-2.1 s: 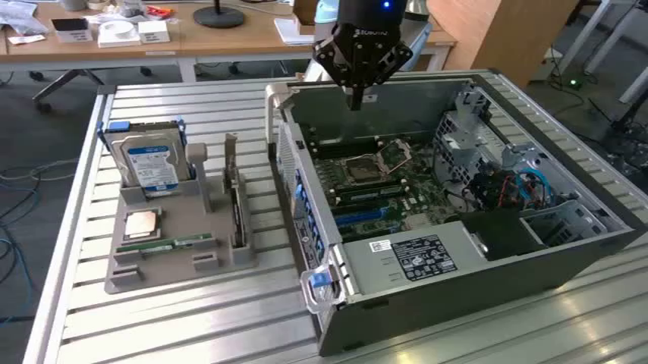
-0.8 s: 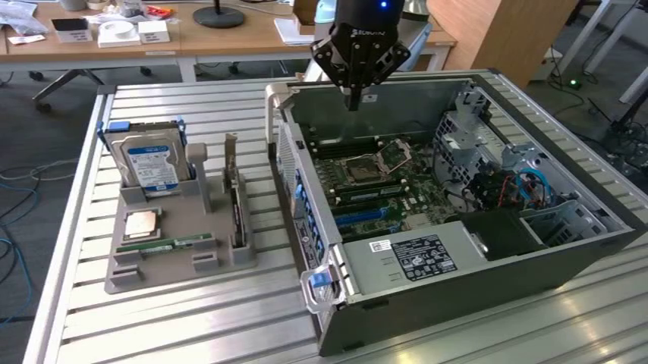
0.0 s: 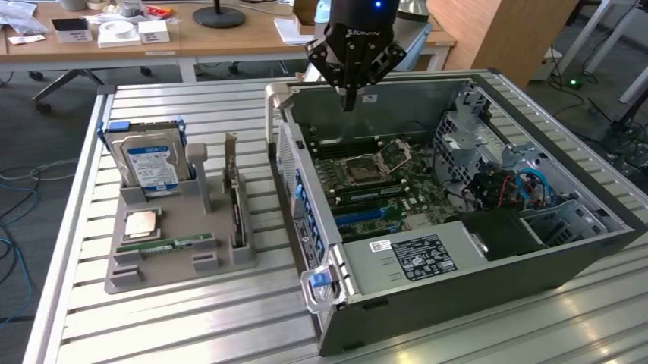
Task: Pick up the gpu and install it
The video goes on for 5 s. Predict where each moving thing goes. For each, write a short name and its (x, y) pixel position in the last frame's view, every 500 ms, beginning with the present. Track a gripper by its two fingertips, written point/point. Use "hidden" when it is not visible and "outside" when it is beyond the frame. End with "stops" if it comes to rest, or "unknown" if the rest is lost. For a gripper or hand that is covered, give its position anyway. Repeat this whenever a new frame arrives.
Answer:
gripper: (346, 107)/(346, 107) (343, 108)/(342, 108) (339, 108)/(338, 108) (336, 108)/(335, 108) (333, 109)/(333, 109) (331, 109)/(331, 109) (329, 109)/(328, 109) (326, 109)/(326, 109) (324, 110)/(323, 110) (321, 110)/(320, 110) (318, 110)/(317, 110)

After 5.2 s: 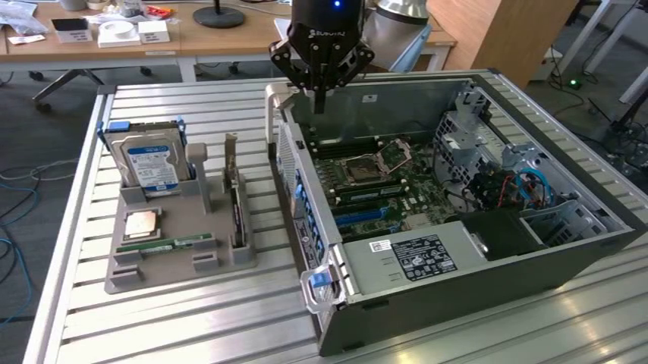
gripper: (317, 110)/(316, 110) (313, 111)/(313, 111) (310, 111)/(309, 111) (306, 111)/(305, 111) (302, 112)/(302, 112) (299, 112)/(299, 112) (297, 112)/(296, 112) (293, 112)/(293, 112) (290, 113)/(290, 113) (286, 113)/(286, 113) (282, 114)/(282, 114)

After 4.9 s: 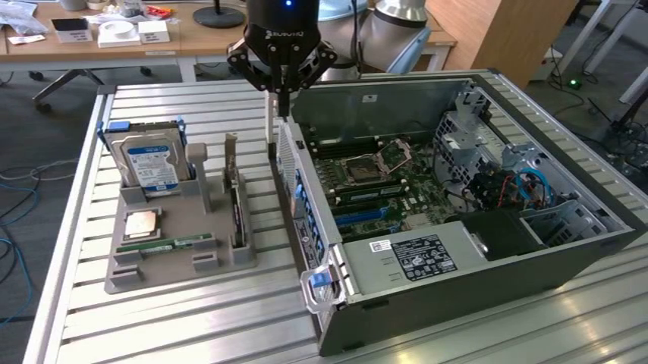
gripper: (283, 113)/(283, 113) (278, 114)/(278, 114) (273, 114)/(273, 114) (269, 115)/(268, 115) (263, 115)/(263, 115) (258, 116)/(258, 116) (254, 116)/(254, 116) (250, 117)/(249, 117) (245, 117)/(244, 117) (240, 118)/(239, 118) (235, 118)/(234, 118)

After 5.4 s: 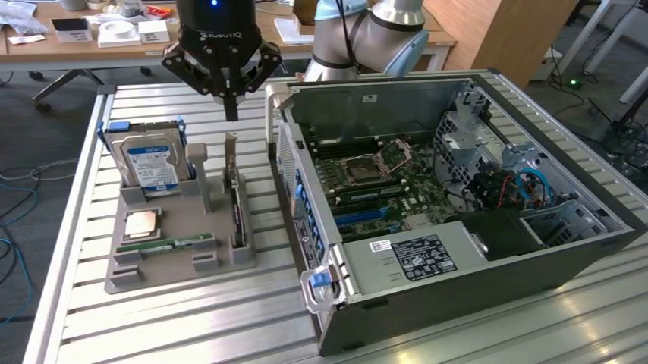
gripper: (233, 118)/(233, 118) (233, 118)/(233, 118) (233, 118)/(233, 118) (233, 119)/(233, 119) (234, 123)/(233, 123) (234, 125)/(234, 125) (229, 126)/(228, 126) (224, 127)/(224, 127) stops

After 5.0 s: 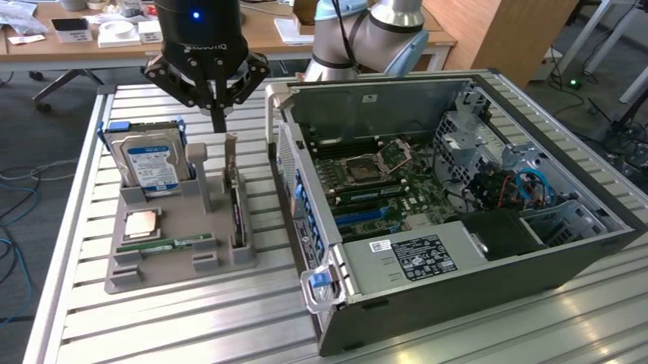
gripper: (222, 130)/(221, 130) (222, 130)/(221, 130) (222, 130)/(221, 130) (224, 130)/(219, 130) (229, 129)/(213, 131) (232, 129)/(211, 131) (232, 129)/(210, 131) (235, 129)/(208, 130) (235, 131)/(208, 133) (236, 136)/(209, 138) (236, 140)/(210, 142)

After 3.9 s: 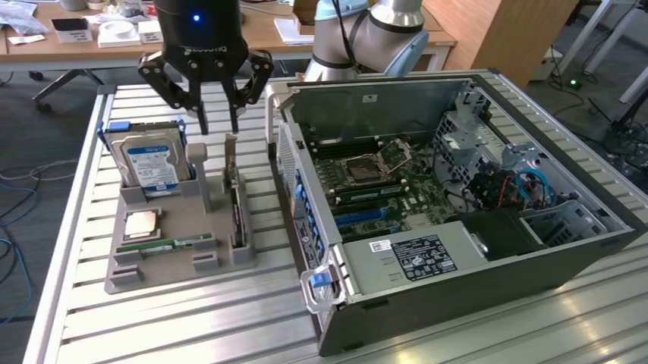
gripper: (235, 130)/(208, 132) (236, 135)/(209, 137) (236, 139)/(210, 141) (236, 142)/(210, 144) (237, 145)/(211, 147) (237, 149)/(212, 151) (237, 152)/(212, 154) (238, 157)/(213, 159) (238, 160)/(214, 162) stops

